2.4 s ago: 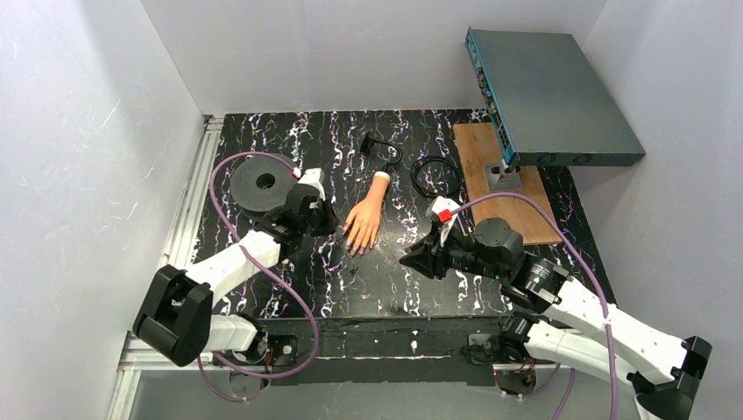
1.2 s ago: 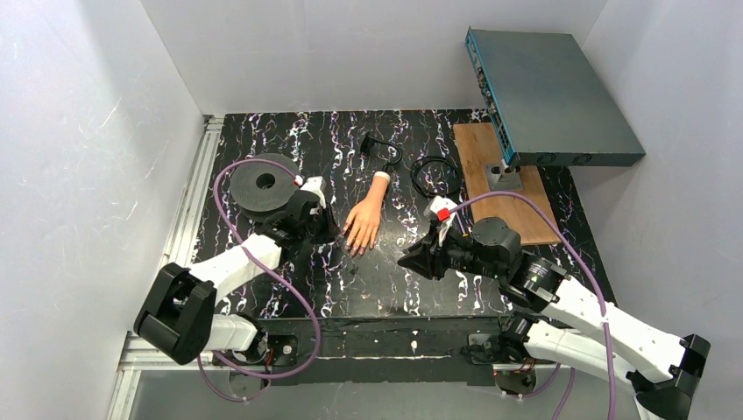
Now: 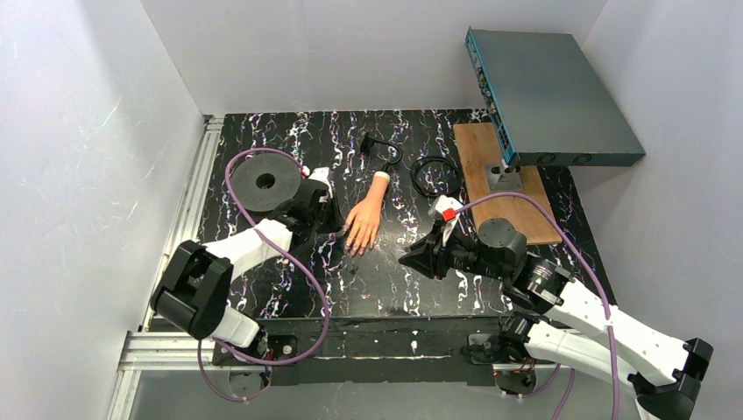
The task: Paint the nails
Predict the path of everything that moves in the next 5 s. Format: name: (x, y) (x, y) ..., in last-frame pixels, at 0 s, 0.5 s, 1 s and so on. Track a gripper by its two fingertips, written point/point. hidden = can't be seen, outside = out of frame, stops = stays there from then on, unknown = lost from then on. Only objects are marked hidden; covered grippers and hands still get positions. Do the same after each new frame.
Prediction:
white nail polish brush cap: (341, 226) (338, 229) (337, 229) (340, 226) (339, 227) (336, 228) (339, 219) (340, 223) (337, 229) (332, 227) (325, 213)
robot's left gripper: (339, 221)/(342, 221) (336, 227)/(339, 227) (336, 223)/(338, 223) (340, 219)/(343, 219) (337, 226)/(339, 225) (334, 222)/(337, 222) (338, 217)/(341, 217) (338, 219)/(341, 219) (334, 227)/(337, 227) (327, 222)/(330, 222) (327, 199)/(330, 200)
robot's right gripper: (400, 258)/(404, 252) (400, 258)/(404, 252) (401, 259)/(405, 253) (402, 259)/(406, 253) (401, 259)/(405, 253) (401, 259)/(405, 253) (402, 259)/(406, 252) (402, 259)/(406, 252) (402, 259)/(406, 252) (403, 252)/(407, 246) (400, 243)/(404, 236)

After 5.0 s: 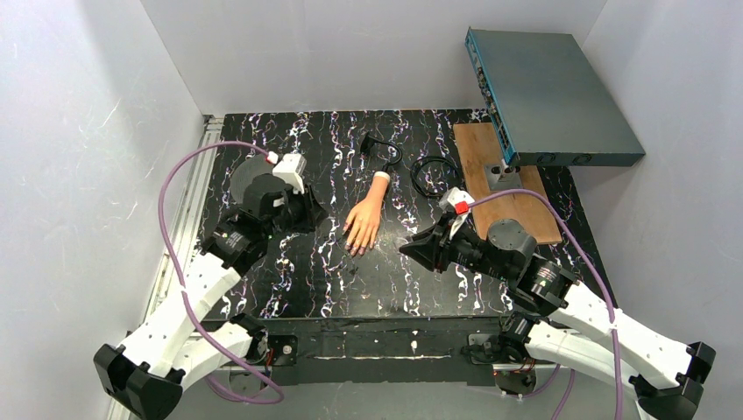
clear nail polish bottle: (403, 241) (398, 239) (393, 239) (386, 234) (385, 230) stops
white nail polish brush cap: (325, 215) (335, 200) (348, 191) (355, 200) (366, 215) (371, 217) stops
robot's left gripper: (323, 212)/(326, 212) (336, 188)/(339, 189) (351, 187)/(353, 189) (353, 194)/(355, 196) (355, 201)/(357, 203) (370, 217)/(372, 219) (372, 212)/(374, 214) stops
robot's right gripper: (401, 247)/(405, 241) (398, 242)/(401, 236) (388, 243)/(391, 235) (383, 239)/(386, 231) (380, 237)/(383, 228) (381, 233)/(385, 225) stops

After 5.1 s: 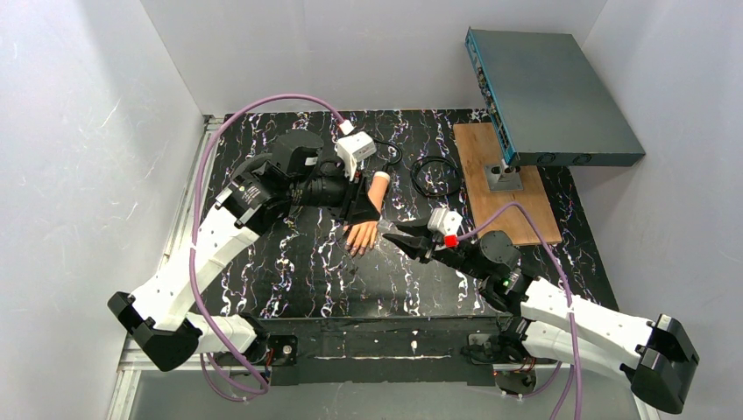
clear nail polish bottle: (387, 227) (387, 226) (384, 227) (380, 240) (380, 236) (375, 226) (371, 220) (369, 222) (371, 228) (375, 230) (375, 222)
robot's left gripper: (377, 213)/(379, 215) (380, 215)/(382, 218) (381, 217)/(383, 220) (380, 230)/(380, 234) (369, 206)/(384, 234) (365, 195)/(377, 204) (374, 201)/(376, 202) (375, 201)/(377, 203) (383, 218)/(383, 232) (366, 197)/(380, 230) (358, 189)/(372, 203)
robot's right gripper: (385, 232)/(388, 224) (383, 231)/(387, 223) (381, 233)/(385, 226) (376, 248)/(378, 239) (376, 239)/(379, 231) (371, 227)/(374, 219) (368, 222)/(371, 215) (365, 224)/(367, 218) (371, 243)/(369, 235) (373, 233)/(374, 225) (372, 226)/(374, 218)

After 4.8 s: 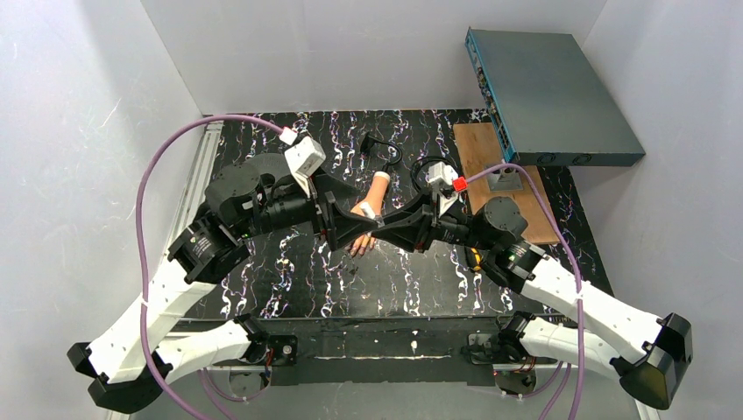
clear nail polish bottle: (376, 223) (373, 219) (373, 218) (373, 232) (376, 241) (377, 236) (376, 228) (376, 227) (377, 233) (378, 240) (377, 231)
white nail polish brush cap: (367, 210) (370, 206) (370, 205) (369, 218) (369, 227) (371, 223) (373, 215) (373, 213) (372, 220) (372, 227) (369, 219)
robot's left gripper: (360, 192)/(376, 221) (361, 191)/(373, 202) (372, 202)/(374, 204) (375, 214)/(376, 217) (378, 231)/(378, 235) (371, 212)/(376, 248) (369, 195)/(380, 210) (377, 205)/(378, 206) (378, 221)/(379, 223) (380, 238)/(379, 241) (371, 215)/(375, 251)
robot's right gripper: (373, 230)/(374, 222) (372, 225)/(374, 218) (372, 224)/(374, 217) (371, 235)/(372, 228) (376, 250)/(374, 241) (375, 239)/(376, 230) (375, 228)/(377, 220) (375, 227)/(377, 219) (376, 240)/(376, 231) (378, 256)/(376, 246) (377, 242)/(377, 233)

